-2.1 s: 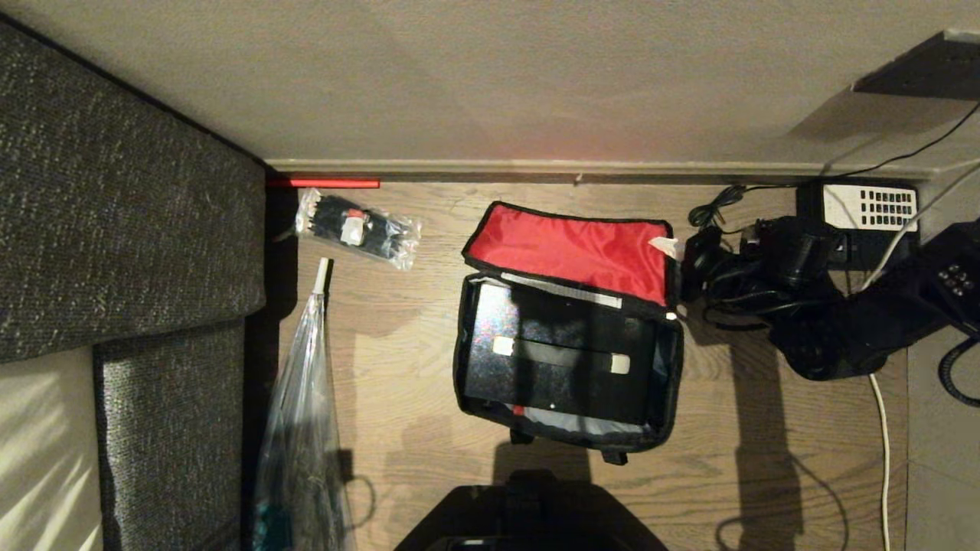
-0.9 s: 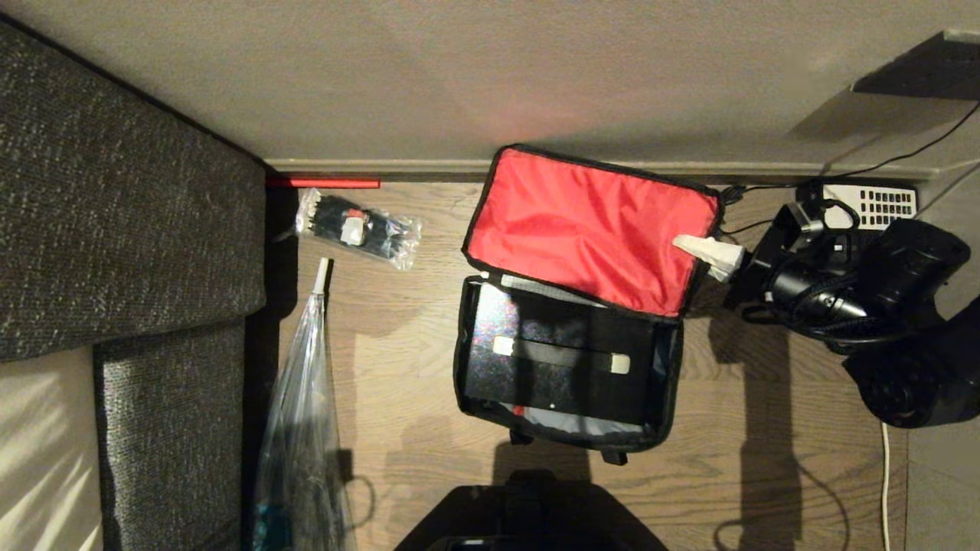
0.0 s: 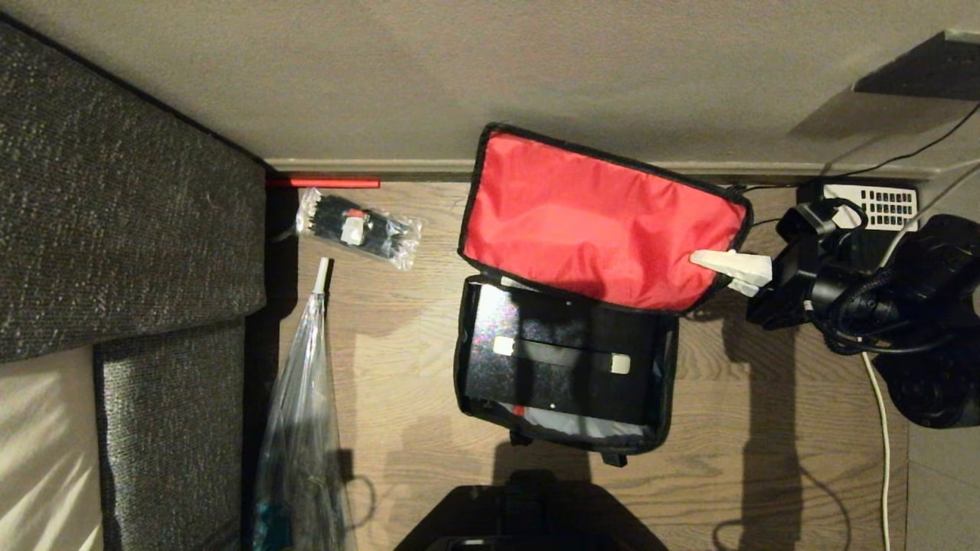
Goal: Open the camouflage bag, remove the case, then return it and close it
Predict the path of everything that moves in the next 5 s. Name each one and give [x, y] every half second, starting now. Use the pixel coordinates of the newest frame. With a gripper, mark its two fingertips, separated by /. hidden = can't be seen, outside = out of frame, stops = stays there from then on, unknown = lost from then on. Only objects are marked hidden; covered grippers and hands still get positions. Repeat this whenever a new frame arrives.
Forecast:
camouflage bag with red lining: [583, 291] [586, 294] [592, 303] [594, 308] [594, 307] [595, 306] [596, 306] [598, 306] [596, 308] [588, 335] [567, 361]
robot's right gripper: [696, 252]/[695, 254] [700, 274]/[699, 276] [705, 297]/[704, 299] [708, 312]/[706, 314] [712, 309]/[710, 311] [712, 311]/[711, 313] [712, 311]/[711, 313] [722, 297]/[703, 318] [745, 281]/[707, 316] [782, 285]/[722, 326] [842, 349]/[754, 388]

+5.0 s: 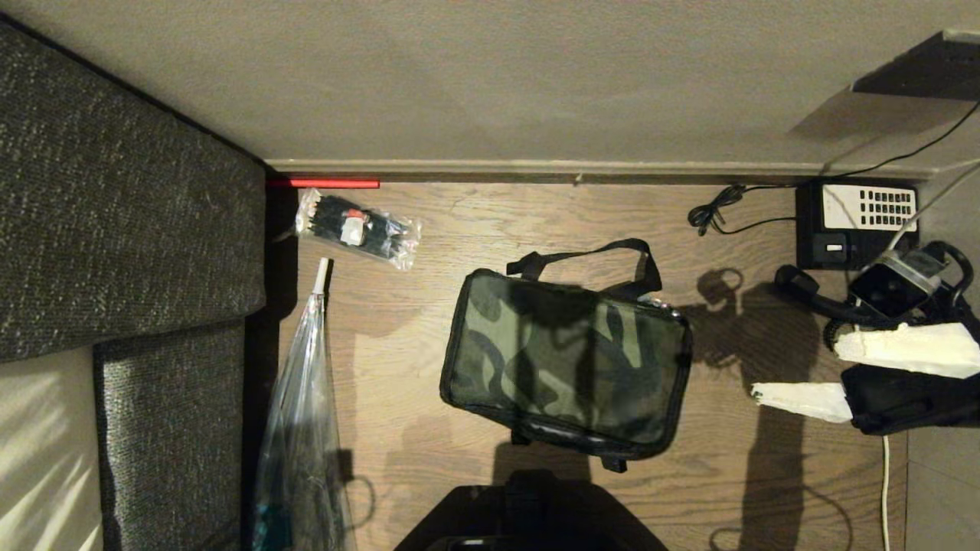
robot's right gripper: [842, 349]/[754, 388] [867, 339]/[787, 366] [885, 334]/[882, 334] outside [894, 483]/[894, 483] outside outside outside stops

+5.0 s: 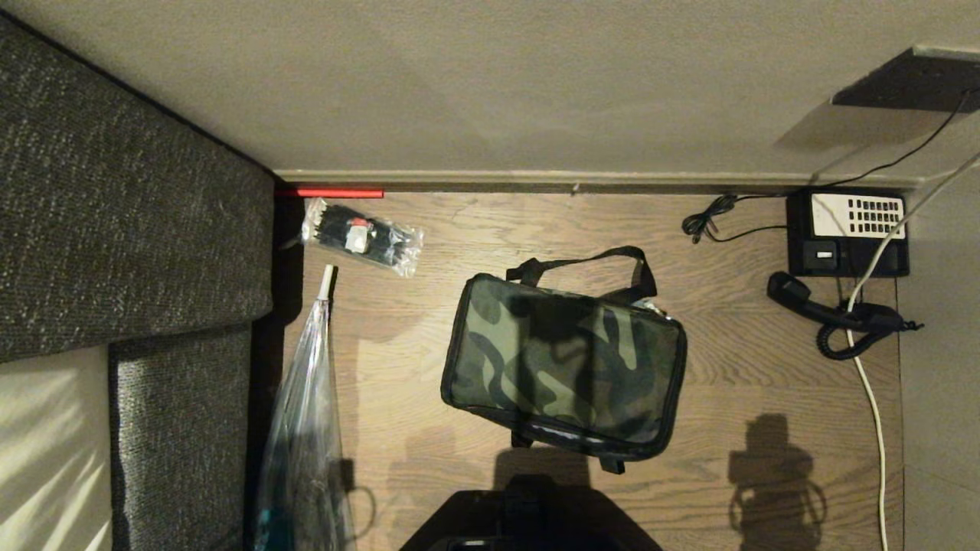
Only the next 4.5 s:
camouflage bag with red lining: [563, 366] [559, 377] [555, 390] [551, 406] [549, 423] [547, 441] [546, 460] [545, 479] [545, 497] [545, 513]

